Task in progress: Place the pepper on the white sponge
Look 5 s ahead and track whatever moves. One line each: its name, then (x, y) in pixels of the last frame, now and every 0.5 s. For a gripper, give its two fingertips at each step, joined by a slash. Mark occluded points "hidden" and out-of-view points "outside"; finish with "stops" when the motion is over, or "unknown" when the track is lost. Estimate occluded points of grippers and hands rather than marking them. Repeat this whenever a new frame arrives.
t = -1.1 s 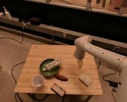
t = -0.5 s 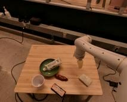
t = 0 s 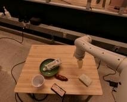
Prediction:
robot's right gripper: (80, 69)/(74, 58) (80, 69)/(74, 58) (79, 69)/(74, 58) (73, 71)/(68, 59) (69, 76)/(64, 64) (65, 79)/(61, 67) (63, 81)/(60, 69) (62, 82)/(60, 70) (64, 80)/(62, 68) (65, 81)/(63, 69) (65, 82)/(63, 70)

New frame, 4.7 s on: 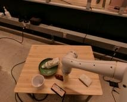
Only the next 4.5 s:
dark red pepper: (62, 78) (62, 78) (62, 78) (59, 77) (65, 72) (75, 69) (82, 73) (84, 77) (84, 78) (85, 77)
robot's right gripper: (65, 82)/(62, 69) (65, 82)/(62, 70) (63, 80)/(60, 71) (62, 79)/(60, 74) (65, 76)/(64, 71) (79, 71)/(78, 66) (85, 76)/(84, 71) (88, 82)/(86, 77) (89, 82)/(87, 75) (89, 84)/(86, 73)

